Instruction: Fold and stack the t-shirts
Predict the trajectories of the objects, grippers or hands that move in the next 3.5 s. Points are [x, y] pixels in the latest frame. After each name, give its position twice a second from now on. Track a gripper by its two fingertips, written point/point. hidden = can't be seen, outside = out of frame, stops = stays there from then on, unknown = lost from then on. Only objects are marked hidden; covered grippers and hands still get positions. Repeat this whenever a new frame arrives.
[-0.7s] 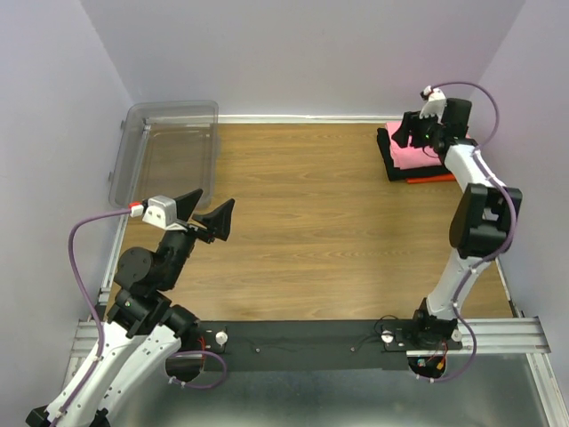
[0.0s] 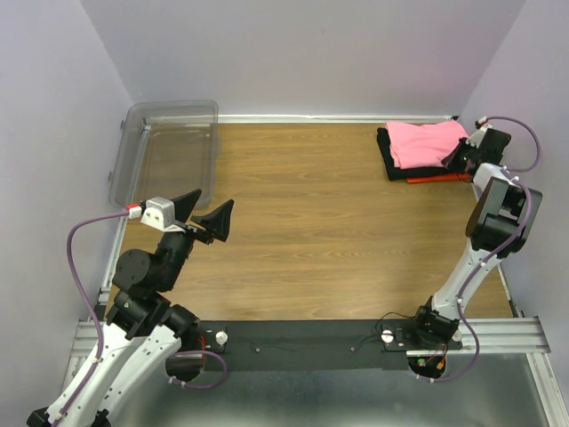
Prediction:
robot's left gripper: [201, 189]/[231, 198] [201, 189]/[232, 198] [202, 189]/[232, 199] [204, 189]/[234, 200] [203, 189]/[233, 200] [204, 190]/[234, 200] [203, 190]/[233, 199] [203, 185]/[234, 185]
robot's right gripper: [442, 161]/[442, 161] [437, 153]/[437, 153] [445, 149]/[445, 149] [442, 157]/[444, 158] [421, 146]/[422, 146] [414, 164]/[415, 164] [411, 171]/[422, 170] [447, 173]/[480, 178]

